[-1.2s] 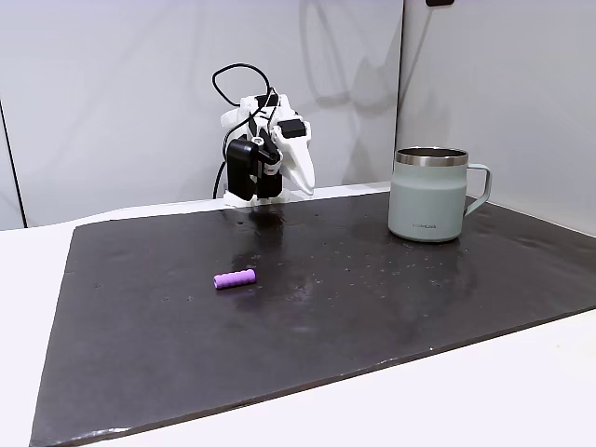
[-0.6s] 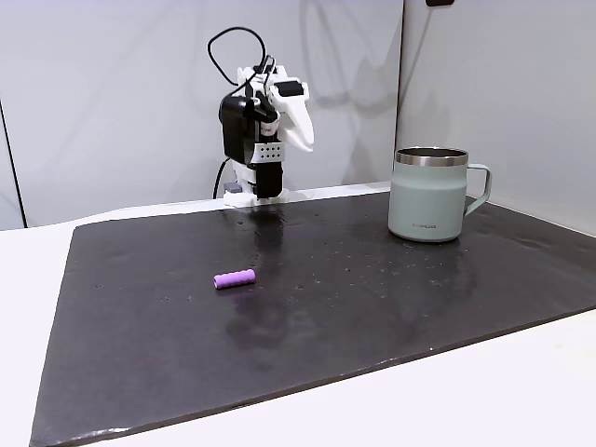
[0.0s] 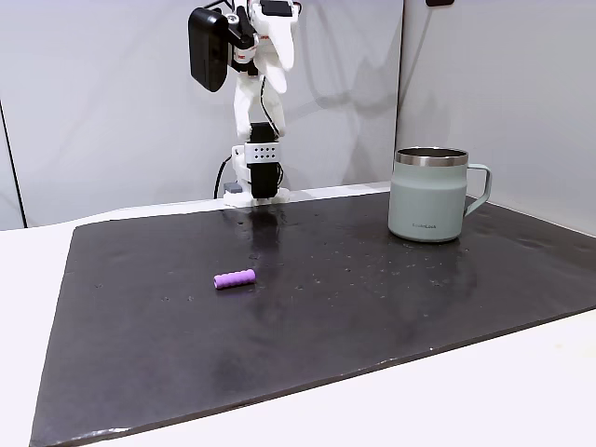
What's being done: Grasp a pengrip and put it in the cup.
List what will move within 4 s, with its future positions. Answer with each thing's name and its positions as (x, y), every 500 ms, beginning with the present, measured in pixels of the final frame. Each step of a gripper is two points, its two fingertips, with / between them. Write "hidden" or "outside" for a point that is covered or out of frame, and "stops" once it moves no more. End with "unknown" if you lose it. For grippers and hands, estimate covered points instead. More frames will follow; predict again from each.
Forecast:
purple pen grip: (235, 278) (235, 278) (235, 278) (235, 278) (229, 251) (223, 223) (303, 160) (384, 97) (423, 113)
white robot gripper: (288, 70)/(283, 92) (271, 141)/(262, 152) (254, 212)/(241, 213) (237, 283)/(220, 273) (225, 256)/(214, 247) (213, 229)/(208, 222) (297, 164)/(291, 162) (381, 99)/(374, 103) (425, 114)/(413, 117)

